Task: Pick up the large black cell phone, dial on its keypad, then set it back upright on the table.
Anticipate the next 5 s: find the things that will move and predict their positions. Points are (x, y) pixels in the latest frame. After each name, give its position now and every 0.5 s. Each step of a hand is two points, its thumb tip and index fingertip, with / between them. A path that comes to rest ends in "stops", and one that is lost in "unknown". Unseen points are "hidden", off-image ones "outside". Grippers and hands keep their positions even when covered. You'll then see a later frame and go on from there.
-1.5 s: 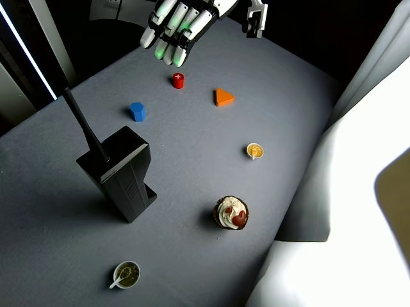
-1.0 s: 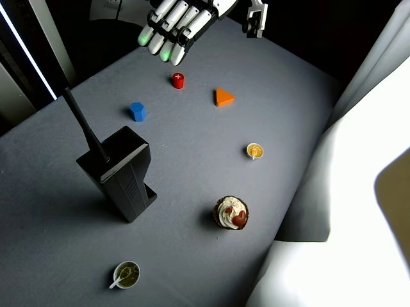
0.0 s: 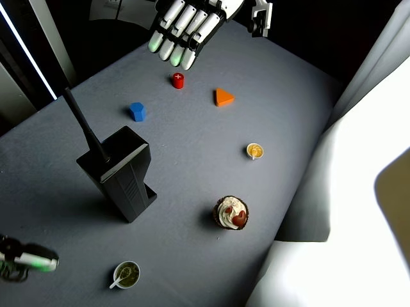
large black cell phone with antenna: (119, 171) (119, 171) (119, 171) (119, 171) (119, 171) (120, 172) (124, 169) (132, 156) (145, 125) (159, 83) (163, 78)
left robot hand: (0, 169)/(57, 257) (33, 160)/(85, 253) (66, 151)/(112, 249) (89, 132)/(140, 228) (99, 131)/(149, 221) (113, 130)/(165, 210) (122, 129)/(172, 181) (130, 118)/(175, 146) (141, 82)/(190, 108) (153, 33)/(203, 59) (158, 28)/(206, 53)
right robot hand: (181, 34)/(151, 50) (181, 34)/(151, 50) (181, 34)/(151, 50) (180, 33)/(149, 48) (180, 33)/(149, 48) (177, 30)/(145, 44) (177, 30)/(144, 43) (183, 32)/(153, 47) (190, 35)/(166, 48) (193, 39)/(180, 41) (198, 47)/(189, 50)

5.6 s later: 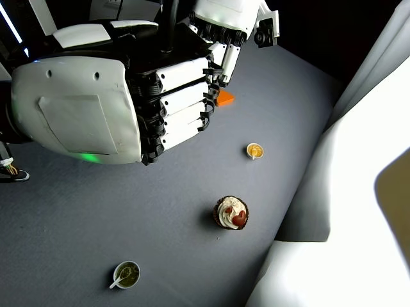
large black cell phone with antenna: (163, 76) (164, 75) (165, 75) (165, 75) (166, 74) (165, 72) (163, 73) (160, 81) (152, 120) (138, 146) (124, 165)
left robot hand: (158, 27)/(206, 51) (159, 26)/(207, 50) (160, 27)/(208, 50) (161, 28)/(208, 49) (162, 27)/(208, 46) (161, 26)/(208, 45) (160, 27)/(206, 45) (159, 34)/(204, 51) (152, 68)/(200, 82) (141, 95)/(184, 107) (130, 119)/(165, 130)
right robot hand: (190, 56)/(179, 63) (187, 62)/(178, 71) (184, 65)/(176, 75) (180, 65)/(171, 72) (202, 67)/(195, 69) (200, 68)/(192, 72) (193, 67)/(185, 70) (187, 63)/(175, 67) (181, 47)/(159, 56) (169, 24)/(138, 28) (161, 5)/(126, 5)

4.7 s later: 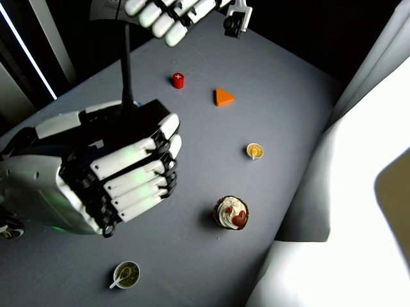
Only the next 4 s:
large black cell phone with antenna: (131, 153) (120, 173) (117, 173) (115, 178) (113, 184) stops
left robot hand: (136, 105)/(174, 116) (127, 129)/(159, 139) (122, 127)/(151, 135) (120, 135)/(148, 145) (119, 143)/(145, 156) (117, 144)/(145, 157) (93, 153)/(127, 176) (54, 166)/(97, 207) (15, 180)/(67, 239)
right robot hand: (163, 13)/(129, 12) (160, 0)/(125, 0) (161, 0)/(121, 0) (173, 10)/(144, 16) (186, 23)/(171, 36) (191, 36)/(183, 58) (192, 42)/(187, 66) (189, 43)/(186, 64) (187, 44)/(184, 63)

